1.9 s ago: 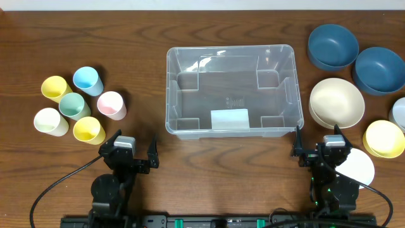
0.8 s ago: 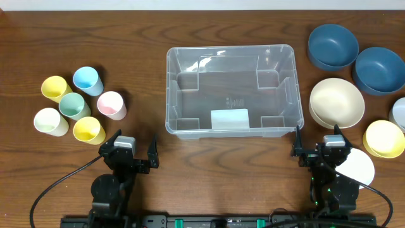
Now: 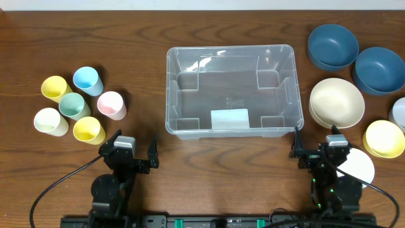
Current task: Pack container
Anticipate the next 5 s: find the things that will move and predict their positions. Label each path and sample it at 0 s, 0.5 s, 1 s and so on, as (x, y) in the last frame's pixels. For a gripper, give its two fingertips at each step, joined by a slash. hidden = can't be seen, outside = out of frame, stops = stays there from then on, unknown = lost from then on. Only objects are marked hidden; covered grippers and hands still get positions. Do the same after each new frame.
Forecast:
large cream bowl: (337, 103) (337, 103) (337, 103) (337, 103) (337, 103) (337, 103) (336, 103) (340, 108) (344, 111) (338, 104) (337, 84)
robot's right gripper: (296, 127)/(331, 126) (337, 118)/(386, 121) (324, 80)/(368, 83) (345, 73)/(371, 86) (321, 86)/(336, 97) (303, 80)/(316, 89) (303, 86)/(313, 94) (316, 94)/(316, 94) (322, 100)/(322, 100) (316, 93)/(316, 93) (329, 77)/(329, 77)

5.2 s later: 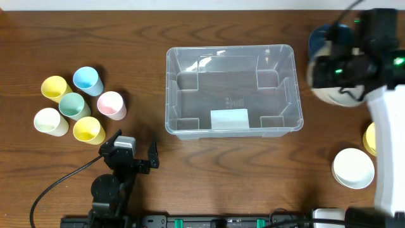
large cream bowl: (337, 75) (267, 62) (263, 70) (261, 73) (261, 71) (262, 68) (264, 68) (264, 69) (262, 73) (259, 78) (259, 79)
robot's right gripper: (309, 71)/(309, 71) (240, 75)/(240, 75) (234, 85)/(234, 85) (237, 84)/(237, 84) (237, 83)/(237, 83) (238, 82)/(238, 82) (238, 79)/(238, 79) (237, 77)/(237, 77) (236, 80)/(236, 80) (228, 82)/(243, 77) (231, 88)/(241, 83)

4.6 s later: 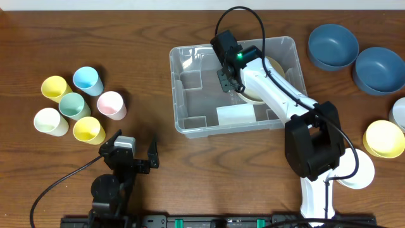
robot's right gripper: (229, 82)/(244, 77) (230, 89)/(238, 86) (233, 98)/(235, 97) (233, 96)/(236, 95) (238, 90)/(241, 89) (232, 103)/(234, 102) (202, 108)/(205, 107) (186, 98)/(188, 97) (179, 91)/(181, 90) (175, 87)/(176, 87) (189, 72)/(199, 71)

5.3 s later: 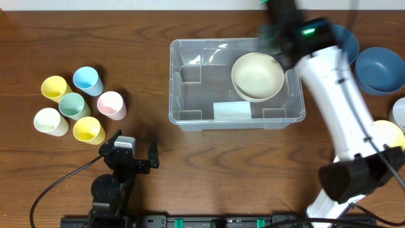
dark blue bowl: (333, 47) (333, 47) (333, 47) (333, 49) (335, 51) (340, 52) (340, 24) (273, 45) (255, 64) (259, 67) (259, 71)
dark blue bowl: (379, 71) (379, 71) (379, 71) (379, 71) (381, 72) (387, 75) stops
robot's right gripper: (274, 39)/(288, 41) (327, 29)/(343, 31) (312, 50)/(324, 48) (307, 56)/(316, 55) (311, 56)/(311, 56) (317, 51)/(317, 51) (319, 13)/(319, 13) (236, 51)/(236, 51) (229, 72)/(229, 72) (235, 72)/(235, 72) (229, 76)/(246, 69)

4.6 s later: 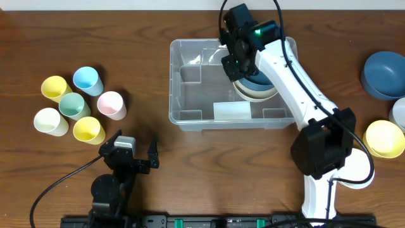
dark blue bowl: (260, 66) (259, 72) stops
dark blue bowl: (387, 75) (387, 75) (387, 75) (387, 75) (386, 76) (386, 76) (382, 86) (362, 67) (321, 45) (271, 58) (260, 68)
robot's right gripper: (237, 71)/(237, 71) (229, 78)/(246, 71) (261, 48)/(287, 42) (362, 47)/(388, 57) (372, 59)/(395, 70) (355, 75)/(368, 80) (358, 82)/(358, 82) (337, 65)/(337, 65) (299, 31)/(299, 31) (240, 66)/(240, 66) (234, 72)/(234, 72)

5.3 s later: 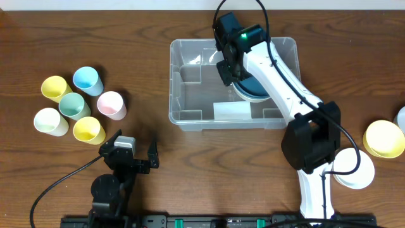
small white bowl: (353, 168) (353, 168) (353, 168) (353, 168) (353, 168) (353, 168) (356, 161) (359, 154) (351, 140) (297, 96) (254, 61)
robot's right gripper: (227, 79)/(242, 74) (230, 78)/(246, 71) (304, 67)/(329, 68) (350, 96)/(371, 107) (333, 130)/(351, 141) (335, 150)/(349, 162) (337, 152)/(342, 157) (338, 156)/(338, 156) (354, 121)/(354, 121) (318, 75)/(318, 75) (219, 67)/(219, 67)

